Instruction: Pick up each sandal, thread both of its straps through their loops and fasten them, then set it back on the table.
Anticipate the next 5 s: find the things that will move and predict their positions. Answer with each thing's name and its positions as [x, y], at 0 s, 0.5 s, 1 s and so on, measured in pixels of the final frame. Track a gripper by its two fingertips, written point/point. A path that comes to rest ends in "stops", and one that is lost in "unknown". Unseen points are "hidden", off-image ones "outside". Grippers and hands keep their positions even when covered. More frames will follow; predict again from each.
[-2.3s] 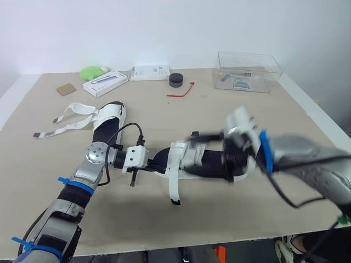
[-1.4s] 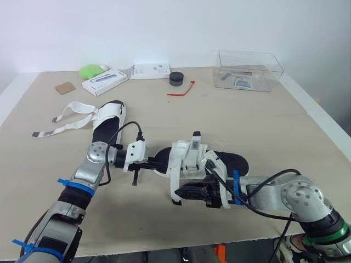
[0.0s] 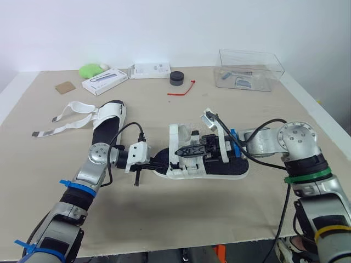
right gripper: [174, 153]/[179, 154] [174, 154]/[178, 155] [174, 155]/[178, 156] [174, 156]/[178, 156] [178, 155]/[181, 156] [178, 156]/[181, 157] [178, 159]/[181, 158] [176, 162]/[179, 161] [173, 166]/[177, 164] [172, 161]/[177, 159] [172, 156]/[177, 154]

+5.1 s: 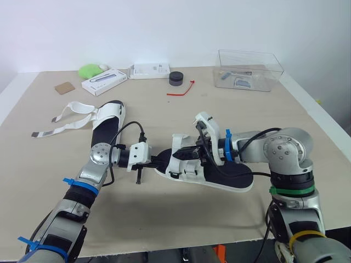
white and black sandal: [202, 168] [202, 169] [202, 170] [202, 172] [202, 170] [196, 162] [189, 153] stops
right gripper: [172, 155]/[177, 153] [172, 158]/[176, 156] [172, 161]/[176, 159] [172, 165]/[175, 163] [172, 176]/[180, 160] [177, 193]/[185, 177] [178, 181]/[186, 169] [178, 183]/[183, 178] [180, 193]/[183, 190] [188, 211]/[191, 199] [190, 210]/[196, 195]

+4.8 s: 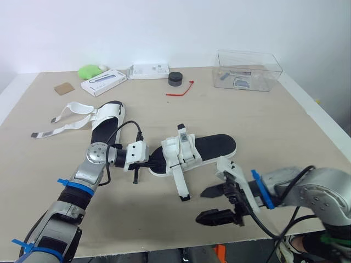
right gripper: [195, 220]/[200, 196] [182, 195]/[191, 193] [174, 182]/[185, 191] [176, 186]/[183, 190] [171, 171]/[175, 171] [166, 146]/[168, 144] [166, 145]/[168, 142] [163, 132]/[170, 113] [173, 129]/[178, 113] [182, 126]/[187, 112] [191, 123]/[195, 111]

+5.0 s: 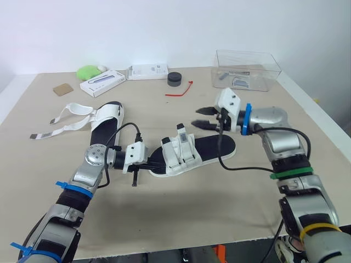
white and black sandal: [191, 154] [190, 154] [188, 155] [185, 157] [213, 142] [234, 129] stops
white and black sandal: [105, 127] [105, 127] [105, 127] [105, 127] [105, 127] [105, 127] [105, 127] [105, 127] [105, 127] [105, 127] [115, 138]
left gripper: [166, 167]/[164, 169] [163, 165]/[161, 152] [160, 172]/[158, 144] [161, 166]/[157, 140] [169, 166]/[163, 140] [175, 163]/[167, 138] [173, 150]/[162, 129] [160, 133]/[141, 121] [141, 127]/[115, 121] [134, 122]/[107, 119] [139, 136]/[119, 128]
right gripper: [191, 123]/[195, 111] [193, 146]/[196, 125] [184, 148]/[181, 133] [182, 145]/[182, 140] [214, 130]/[215, 126] [235, 121]/[239, 115] [215, 133]/[222, 117] [182, 148]/[186, 123] [170, 154]/[171, 129] [170, 154]/[171, 129] [172, 153]/[174, 128]

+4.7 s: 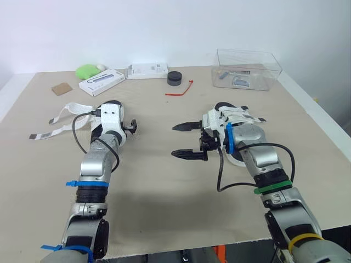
white and black sandal: [105, 127] [122, 144] [139, 162] [147, 169] [147, 170] [148, 171] [148, 172] [148, 171] [147, 172] stops
left gripper: [133, 120]/[108, 117] [142, 146]/[126, 136] [151, 172]/[145, 155] [156, 183]/[153, 162] [159, 183]/[154, 163] [162, 182]/[155, 163] [162, 187]/[155, 163] [155, 207]/[145, 170] [141, 201]/[136, 169] [138, 172]/[133, 154] [139, 151]/[130, 144]
right gripper: [171, 153]/[172, 128] [174, 152]/[175, 128] [177, 151]/[178, 127] [179, 152]/[180, 128] [180, 154]/[181, 130] [181, 157]/[182, 133] [184, 168]/[180, 140] [182, 167]/[182, 141] [182, 168]/[181, 143] [179, 165]/[180, 161] [176, 171]/[178, 173]

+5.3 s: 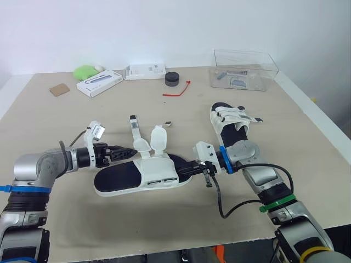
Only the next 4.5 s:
white and black sandal: [145, 172] [146, 168] stops
left gripper: [138, 152]/[130, 149] [143, 147]/[136, 145] [149, 143]/[143, 141] [143, 150]/[138, 148] [147, 145]/[142, 144] [154, 136]/[149, 136] [154, 130]/[150, 131] [155, 136]/[152, 137] [159, 149]/[157, 148] [164, 162]/[162, 159]

